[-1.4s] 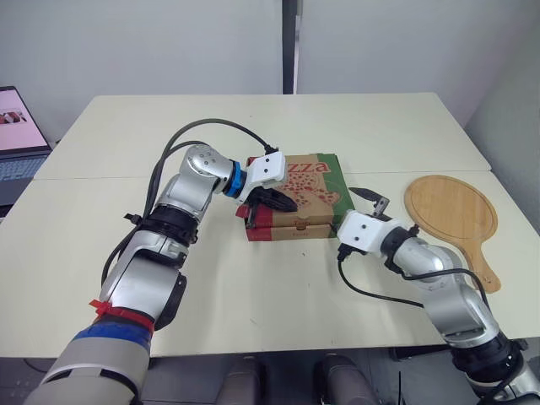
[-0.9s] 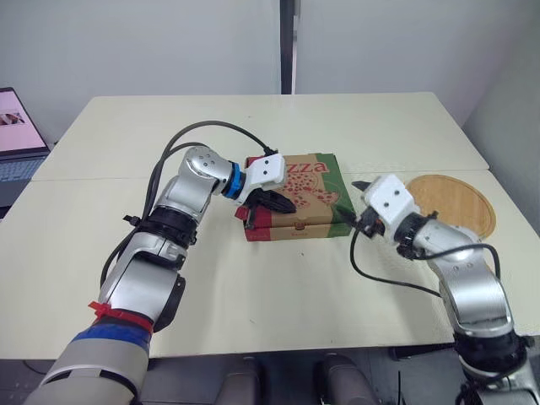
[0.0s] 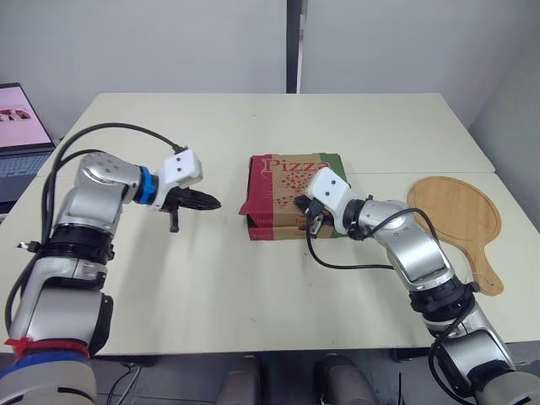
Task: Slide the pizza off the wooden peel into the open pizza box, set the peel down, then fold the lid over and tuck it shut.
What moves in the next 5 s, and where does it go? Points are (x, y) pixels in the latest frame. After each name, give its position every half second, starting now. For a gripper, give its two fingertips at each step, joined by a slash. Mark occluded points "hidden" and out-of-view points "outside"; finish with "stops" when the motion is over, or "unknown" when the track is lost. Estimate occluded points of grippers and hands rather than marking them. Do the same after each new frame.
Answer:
cardboard pizza box: (298, 197) (298, 197) (306, 194) (308, 195) (308, 195) (308, 195) (307, 196) (305, 196) (303, 205) (300, 222) (302, 228)
left gripper: (221, 203)/(220, 206) (245, 207)/(244, 210) (257, 201)/(256, 204) (258, 212)/(257, 215) (251, 215)/(250, 219) (266, 209)/(265, 212) (261, 212)/(261, 215) (256, 215)/(256, 218) (250, 225)/(251, 229) (235, 245)/(236, 248) (194, 260)/(194, 263)
right gripper: (294, 199)/(294, 202) (293, 201)/(292, 203) (289, 199)/(288, 202) (288, 203)/(287, 207) (289, 213)/(289, 216) (329, 197)/(328, 201) (340, 207)/(340, 211) (352, 217)/(351, 220) (358, 233)/(357, 236) (365, 254)/(365, 257) (412, 258)/(411, 261)

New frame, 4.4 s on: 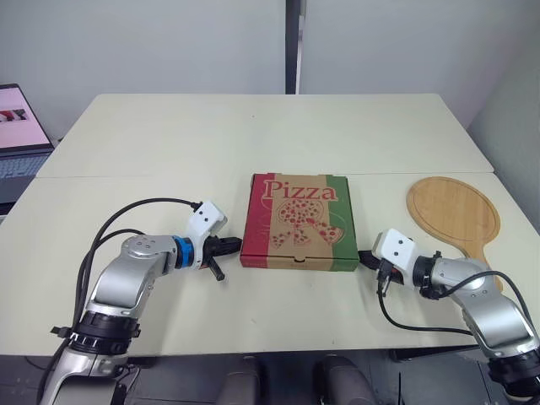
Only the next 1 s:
cardboard pizza box: (300, 221) (302, 227) (304, 232)
left gripper: (244, 242)/(244, 246) (202, 257)/(202, 260) (160, 272)/(161, 274)
right gripper: (356, 253)/(355, 256) (403, 257)/(402, 260) (450, 261)/(449, 264)

